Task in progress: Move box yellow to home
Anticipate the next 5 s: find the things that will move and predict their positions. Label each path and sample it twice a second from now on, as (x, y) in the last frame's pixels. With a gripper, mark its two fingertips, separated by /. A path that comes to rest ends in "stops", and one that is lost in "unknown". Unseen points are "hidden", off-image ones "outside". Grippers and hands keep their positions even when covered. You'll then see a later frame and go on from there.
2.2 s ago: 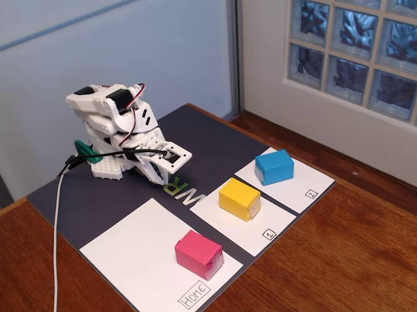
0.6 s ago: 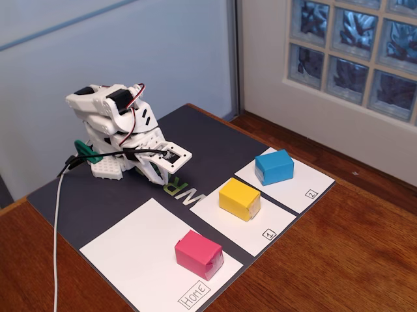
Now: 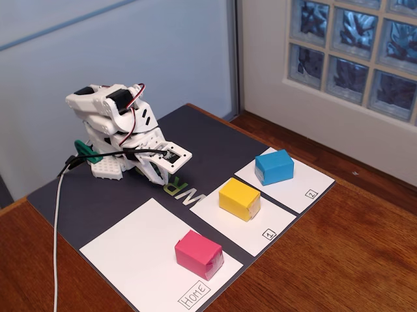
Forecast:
gripper: (159, 183)/(159, 184) (159, 183)/(159, 184) (158, 181)/(157, 181) (175, 145)/(175, 145) (204, 137)/(204, 137) (225, 159)/(225, 159) (239, 171)/(238, 172) (245, 169)/(231, 189) (240, 175)/(226, 193) (243, 184)/(230, 201) (241, 189)/(227, 207)

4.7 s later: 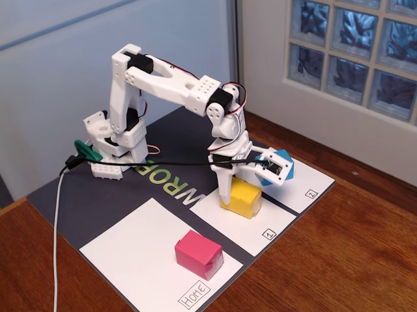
yellow box: (241, 198) (241, 198) (242, 198) (226, 193) (200, 183) (173, 174) (148, 199) (134, 230) (135, 247) (134, 254) (133, 256)
gripper: (241, 187)/(228, 203) (242, 193)/(228, 211) (243, 195)/(233, 207) (244, 193)/(233, 205) (231, 164)/(222, 176) (184, 162)/(168, 172) (148, 191)/(126, 197) (148, 230)/(127, 237) (148, 244)/(127, 250) (146, 251)/(125, 258) (146, 254)/(122, 262)

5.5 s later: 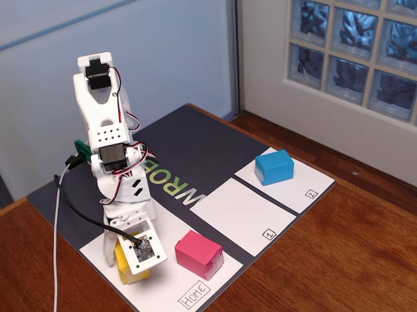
gripper: (146, 254)/(116, 264) (145, 251)/(113, 260) (135, 244)/(104, 253) (138, 226)/(136, 227) (167, 195)/(167, 195) (171, 177)/(171, 177) (163, 170)/(163, 170) (158, 176)/(158, 176) stops

